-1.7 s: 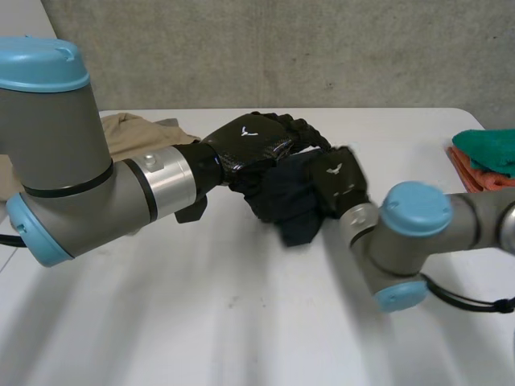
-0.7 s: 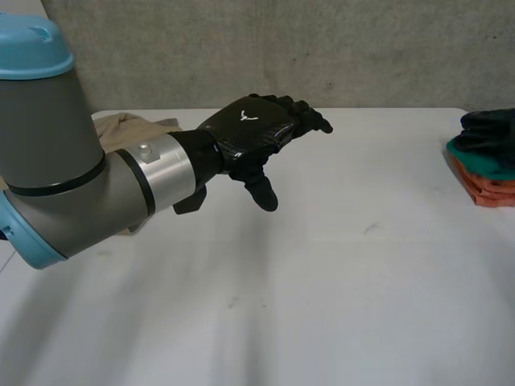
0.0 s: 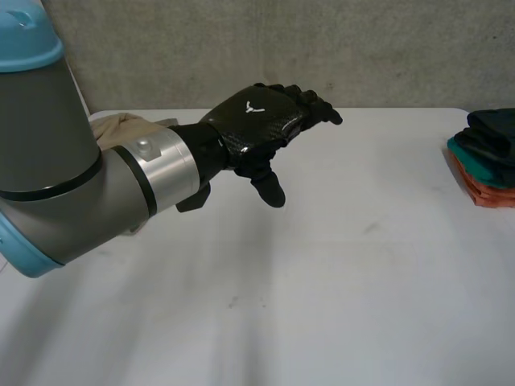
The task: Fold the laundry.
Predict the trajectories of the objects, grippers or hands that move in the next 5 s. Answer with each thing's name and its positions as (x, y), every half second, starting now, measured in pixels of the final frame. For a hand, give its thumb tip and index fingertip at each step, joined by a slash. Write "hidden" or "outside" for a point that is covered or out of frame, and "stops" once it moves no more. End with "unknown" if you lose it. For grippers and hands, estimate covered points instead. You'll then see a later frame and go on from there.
tan shorts: (103, 171) (103, 171) (103, 171) (103, 171) (103, 171) (104, 167) (137, 178) (218, 213) (282, 241) (276, 241) (279, 238)
left robot hand: (279, 203)/(340, 121) (176, 211)/(218, 150) (98, 217)/(123, 176) (111, 217)/(130, 184) (104, 228)/(127, 188) (101, 211)/(120, 176) (140, 200)/(159, 159) (240, 211)/(269, 144) (310, 235)/(345, 151) (263, 311)/(287, 248) (224, 337)/(242, 287)
right robot hand: outside outside (370, 260)/(334, 196) (380, 263)/(345, 197) (380, 264)/(345, 199) (380, 264)/(346, 199) (391, 256)/(360, 190) (418, 238)/(395, 169) (435, 227)/(417, 161) (411, 247)/(388, 201) (409, 252)/(382, 218)

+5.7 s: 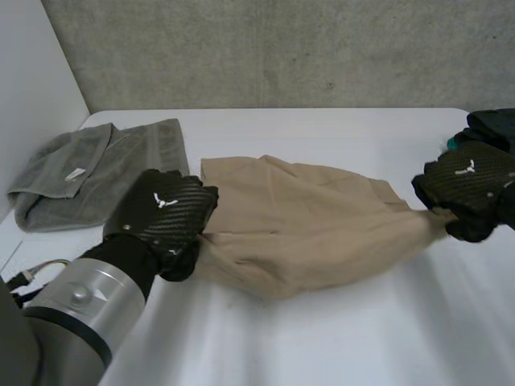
tan shorts: (304, 227) (294, 172) (291, 119) (295, 178) (295, 193) (293, 181) (291, 168) (288, 168) (284, 175) (281, 182) (279, 210)
left robot hand: (187, 265)/(209, 219) (193, 109)/(203, 80) (179, 133)/(190, 98) (198, 199)/(214, 145) (198, 210)/(216, 153) (184, 184)/(202, 135) (170, 159)/(188, 118) (172, 169)/(189, 133) (184, 204)/(200, 171) (196, 238)/(210, 208) (216, 235)/(239, 202)
right robot hand: (451, 230)/(421, 196) (404, 143)/(387, 113) (404, 117)/(389, 85) (394, 184)/(377, 134) (404, 196)/(384, 144) (426, 171)/(406, 128) (448, 147)/(427, 112) (439, 153)/(418, 123) (409, 181)/(388, 150) (379, 208)/(358, 178) (388, 255)/(359, 221)

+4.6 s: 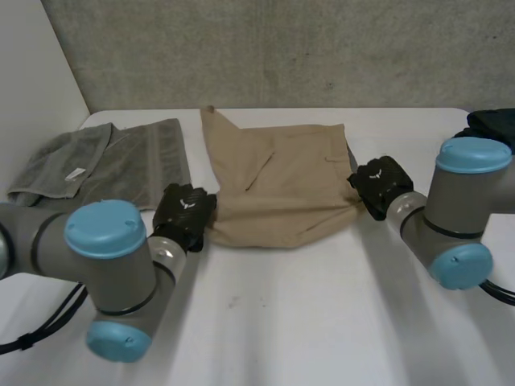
tan shorts: (280, 183) (279, 217) (278, 251) (277, 258) (275, 259) (275, 259) (274, 259) (274, 259) (274, 258) (274, 257) (278, 262)
left robot hand: (198, 245)/(212, 216) (221, 233)/(245, 199) (244, 220)/(278, 182) (231, 224)/(262, 190) (199, 225)/(220, 195) (178, 234)/(200, 203) (160, 242)/(185, 208) (160, 272)/(188, 226) (176, 329)/(204, 276) (173, 352)/(202, 300) (171, 374)/(199, 329)
right robot hand: (373, 214)/(352, 183) (392, 265)/(361, 231) (411, 316)/(369, 278) (414, 329)/(369, 289) (414, 330)/(369, 290) (414, 330)/(369, 289) (413, 328)/(369, 288) (413, 326)/(369, 284) (413, 322)/(371, 281) (414, 318)/(375, 277) (421, 325)/(381, 285)

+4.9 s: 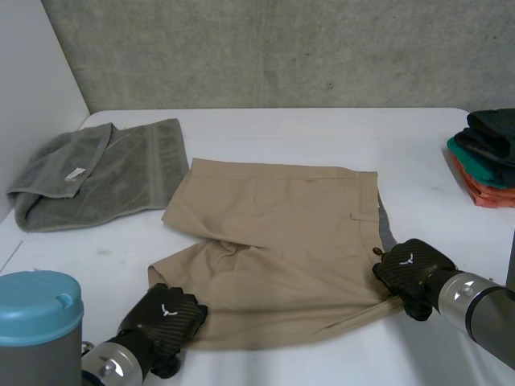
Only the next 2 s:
tan shorts: (274, 257) (292, 258) (307, 225) (304, 223) (303, 223)
left robot hand: (171, 370)/(201, 320) (184, 324)/(206, 292) (222, 179)/(233, 153) (232, 164)/(253, 99) (219, 230)/(238, 155)
right robot hand: (414, 314)/(377, 274) (424, 307)/(387, 268) (401, 207)/(380, 175) (405, 179)/(387, 117) (389, 261)/(377, 223)

